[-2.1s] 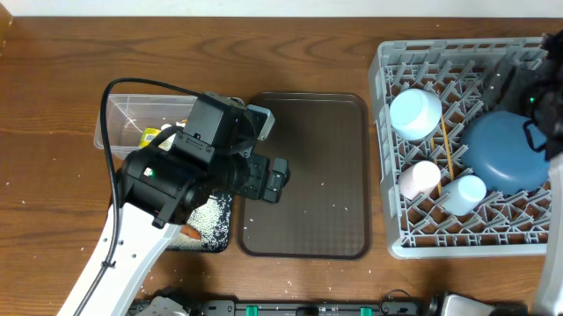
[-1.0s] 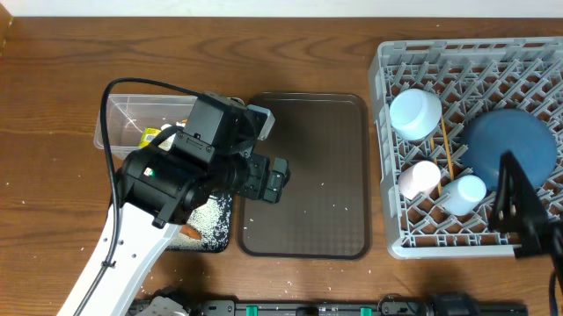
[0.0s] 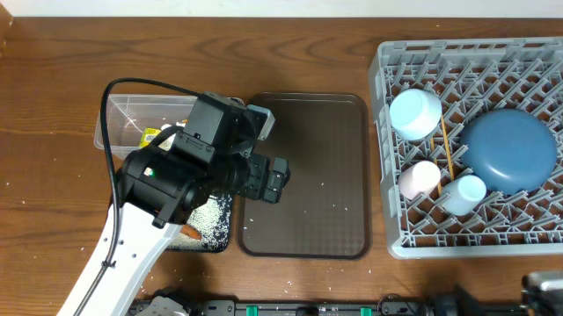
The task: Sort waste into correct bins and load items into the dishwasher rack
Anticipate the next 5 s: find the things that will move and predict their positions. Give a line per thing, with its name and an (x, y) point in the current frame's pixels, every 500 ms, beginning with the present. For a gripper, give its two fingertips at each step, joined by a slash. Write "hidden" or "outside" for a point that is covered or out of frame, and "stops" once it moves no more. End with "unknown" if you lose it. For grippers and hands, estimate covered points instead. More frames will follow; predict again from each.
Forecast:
left gripper: (213, 151)/(264, 169) (211, 154)/(263, 171) (167, 184)/(225, 198) (148, 223)/(206, 228) (145, 242)/(202, 243) stops
right gripper: (457, 288)/(464, 289) outside outside outside outside outside (408, 283)/(466, 281) (406, 216)/(458, 189) (413, 205)/(480, 172) (402, 190)/(457, 173) (403, 181)/(454, 175)

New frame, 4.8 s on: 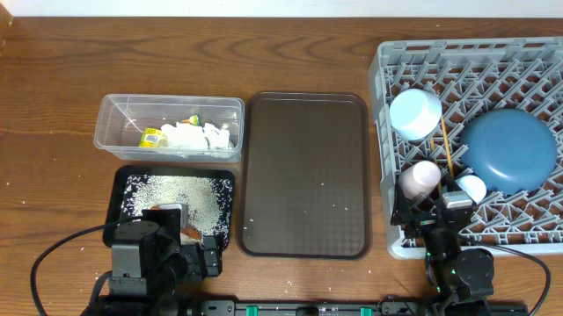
left gripper: (148, 244)/(204, 244) (148, 244)/(204, 244) (148, 244)/(204, 244) (148, 244)/(204, 244) (148, 244)/(204, 244) (148, 243)/(206, 243) (154, 236)/(212, 238) (172, 209)/(224, 216) (189, 179)/(234, 190) (186, 176)/(232, 187) (172, 176)/(222, 183)
right gripper: (398, 183)/(448, 174) (411, 179)/(464, 176) stops

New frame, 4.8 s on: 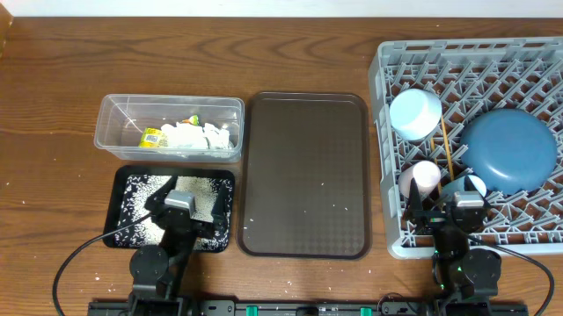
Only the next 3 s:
left gripper: (175, 176)/(224, 183) (168, 176)/(218, 182) (162, 177)/(212, 180) (157, 177)/(208, 179) stops

